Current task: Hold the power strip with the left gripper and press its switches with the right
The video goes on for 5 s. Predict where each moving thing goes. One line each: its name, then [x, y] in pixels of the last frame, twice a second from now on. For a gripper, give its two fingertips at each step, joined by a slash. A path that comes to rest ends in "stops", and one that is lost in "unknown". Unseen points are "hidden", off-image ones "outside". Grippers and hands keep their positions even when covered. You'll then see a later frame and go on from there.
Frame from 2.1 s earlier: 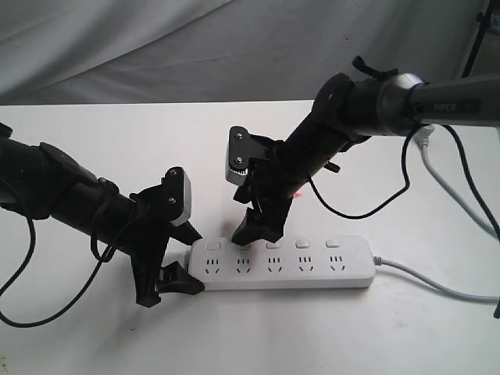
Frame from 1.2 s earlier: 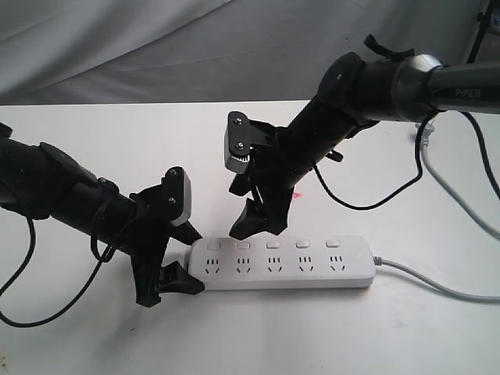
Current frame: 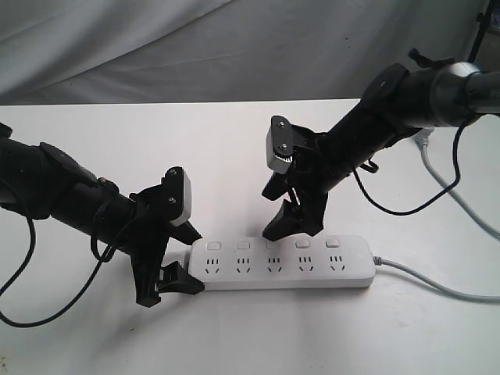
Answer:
right gripper: [264, 236]/[263, 195] [263, 241]/[263, 201] [262, 235]/[262, 194] [262, 226]/[261, 184] [264, 220]/[263, 177] [277, 224]/[273, 180] [289, 227]/[284, 184] [291, 231]/[286, 188] [291, 240]/[286, 198] [288, 243]/[283, 202] [287, 241]/[283, 199]

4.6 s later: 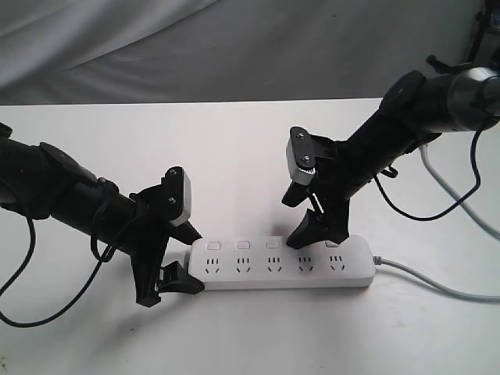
right gripper: [287, 244]/[283, 202] [287, 240]/[283, 198] [290, 237]/[287, 196] [294, 237]/[291, 197] [292, 238]/[290, 198] [295, 235]/[293, 196] [302, 232]/[298, 192] [308, 229]/[303, 188] [319, 230]/[314, 189] [318, 235]/[313, 195] [319, 238]/[316, 199]

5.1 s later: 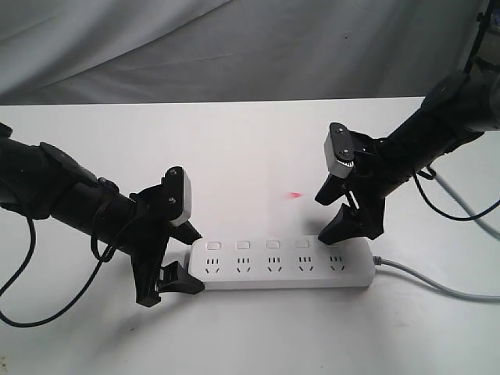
right gripper: [320, 238]/[316, 200] [318, 239]/[316, 201] [319, 238]/[317, 201] [319, 237]/[317, 200] [310, 219]/[309, 180] [297, 194]/[300, 155] [288, 177]/[293, 147] [277, 164]/[280, 147] [270, 156]/[270, 148] stops

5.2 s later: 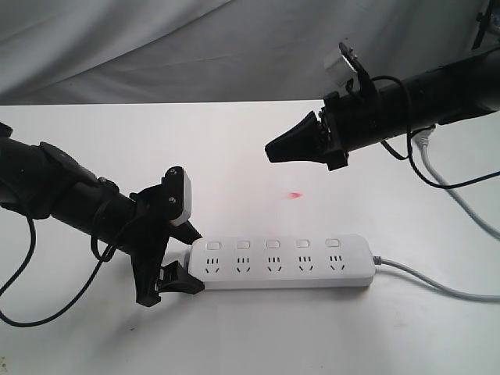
right gripper: [267, 154]/[266, 148] [269, 123]/[268, 116] outside outside outside outside outside outside outside outside outside

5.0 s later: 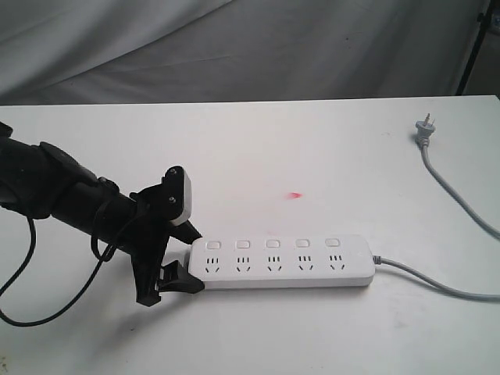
left gripper: [203, 287]/[202, 238] [203, 287]/[202, 238] [203, 287]/[202, 238] [203, 287]/[202, 238] [203, 287]/[202, 238] [203, 287]/[202, 238] [203, 287]/[202, 238] [203, 291]/[201, 234] [205, 281]/[200, 218] [201, 254]/[195, 203] [190, 200]/[185, 188]

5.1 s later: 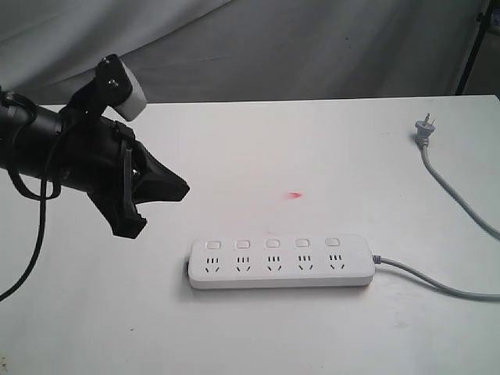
left gripper: [188, 189]/[183, 184] [187, 186]/[183, 182] [184, 178]/[180, 174] [140, 110]/[137, 103] outside outside outside outside outside outside outside

